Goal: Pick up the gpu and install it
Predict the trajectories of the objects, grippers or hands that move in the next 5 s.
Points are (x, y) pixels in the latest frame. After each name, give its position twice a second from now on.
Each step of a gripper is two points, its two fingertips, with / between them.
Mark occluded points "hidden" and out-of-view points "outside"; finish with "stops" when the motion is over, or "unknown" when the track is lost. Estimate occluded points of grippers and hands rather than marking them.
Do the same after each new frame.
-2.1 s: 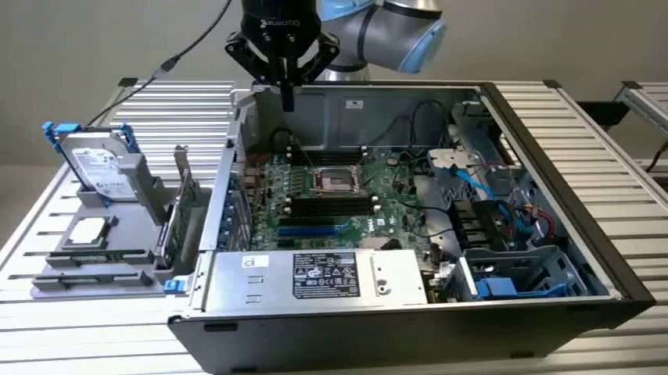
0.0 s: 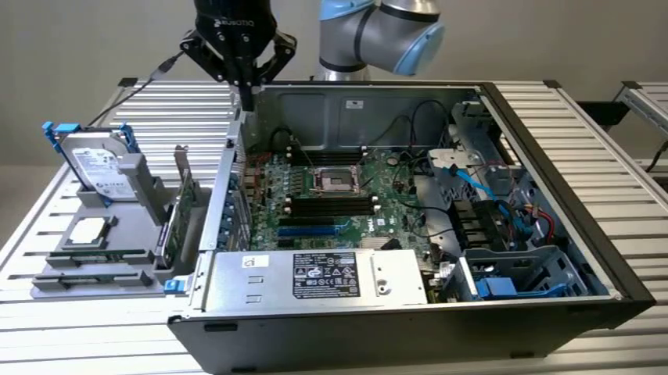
gripper: (248, 107)/(248, 107) (231, 108)/(230, 107) (213, 108)/(212, 108) (194, 109)/(194, 109) (176, 111)/(175, 111) (156, 116)/(156, 116) (140, 123)/(140, 123) stops

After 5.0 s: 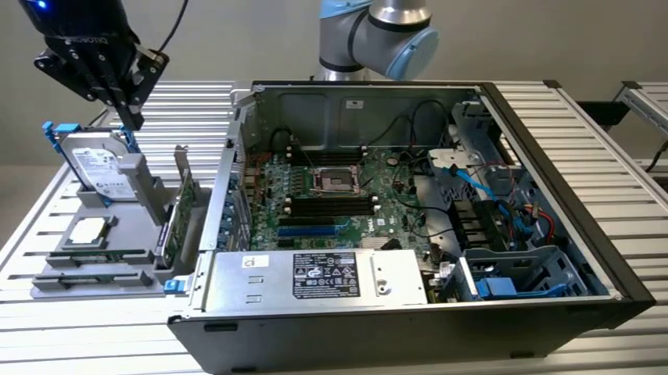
gripper: (135, 125)/(135, 125) (136, 126)/(135, 126) (136, 128)/(136, 128) (136, 131)/(136, 131) (136, 133)/(136, 133) (137, 135)/(136, 135) (137, 137)/(136, 137) (138, 139)/(137, 139) (140, 140)/(139, 140) (149, 138)/(132, 142) (157, 137)/(124, 142)

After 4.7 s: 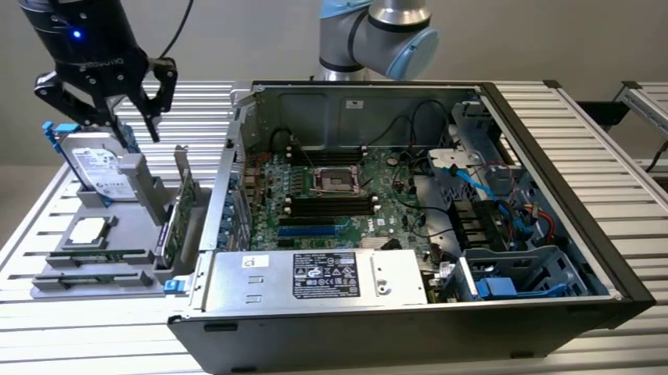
gripper: (153, 138)/(128, 142) (158, 138)/(125, 142) (159, 140)/(127, 144) (161, 144)/(128, 147) (161, 150)/(129, 152) (164, 154)/(133, 156) (164, 162)/(133, 163) (163, 173)/(132, 174) (161, 189)/(130, 189) (168, 195)/(137, 196) (184, 199)/(153, 200)

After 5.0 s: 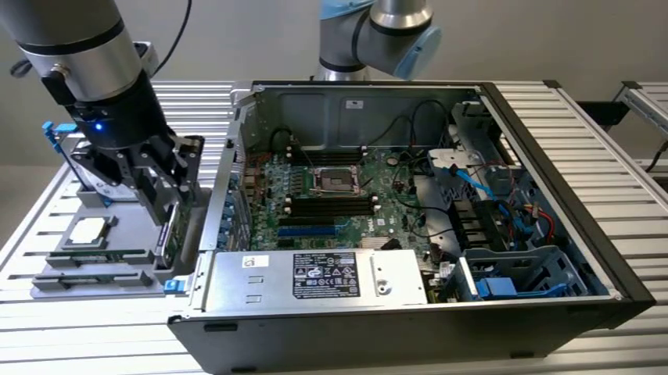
gripper: (184, 199)/(153, 200) (183, 201)/(153, 202) (183, 203)/(154, 203) (183, 206)/(155, 207) (185, 209)/(157, 210) (187, 210)/(159, 210) (183, 212)/(156, 213) (184, 216)/(158, 217) stops

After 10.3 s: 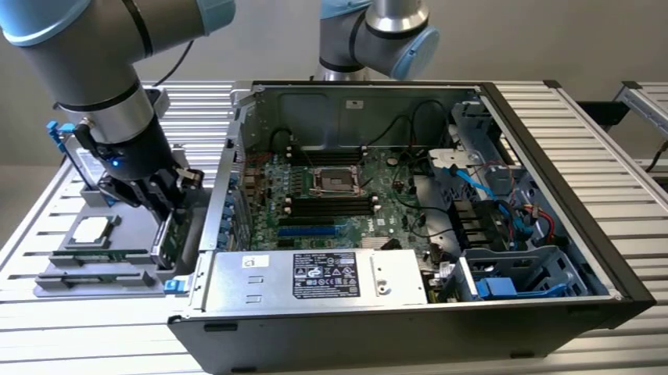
green graphics card: (173, 215) (171, 211) (169, 207) (167, 199) (163, 190) (160, 180) (158, 171) (161, 159) (165, 151) (171, 145) (178, 141)
gripper: (180, 219)/(168, 219) (179, 217)/(167, 216) (176, 211)/(164, 211) (173, 203)/(160, 203) (168, 193)/(155, 193) (163, 182)/(150, 181) (163, 169)/(149, 169) (166, 156)/(152, 156) (172, 144)/(157, 143) (177, 137)/(162, 136) (186, 130)/(170, 129)

